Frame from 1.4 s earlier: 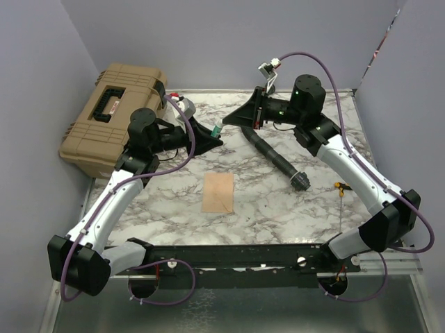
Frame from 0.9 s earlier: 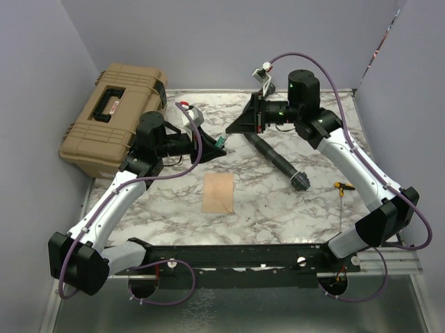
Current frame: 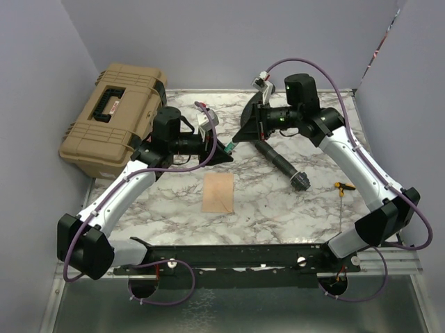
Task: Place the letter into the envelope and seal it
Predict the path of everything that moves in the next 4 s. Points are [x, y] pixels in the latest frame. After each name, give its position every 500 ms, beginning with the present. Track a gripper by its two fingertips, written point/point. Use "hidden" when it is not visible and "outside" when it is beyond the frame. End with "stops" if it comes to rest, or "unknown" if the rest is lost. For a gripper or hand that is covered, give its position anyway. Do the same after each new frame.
green and white glue stick: [230, 146] [231, 146] [230, 140] [225, 140] [222, 140] hidden hidden [269, 164] [269, 164]
robot's left gripper: [233, 155]/[234, 157] [234, 154]/[235, 156] [233, 148]/[234, 150] [225, 152]/[227, 153] [231, 158]/[233, 158] [252, 169]/[254, 168] [252, 174]/[261, 170] [234, 158]/[254, 152] [151, 140]/[178, 131]
robot's right gripper: [232, 141]/[233, 140] [232, 141]/[233, 141] [230, 133]/[231, 133] [230, 131]/[242, 132] [246, 135]/[260, 139] [254, 145]/[269, 149] [259, 153]/[274, 157] [274, 149]/[292, 155] [294, 140]/[323, 149]

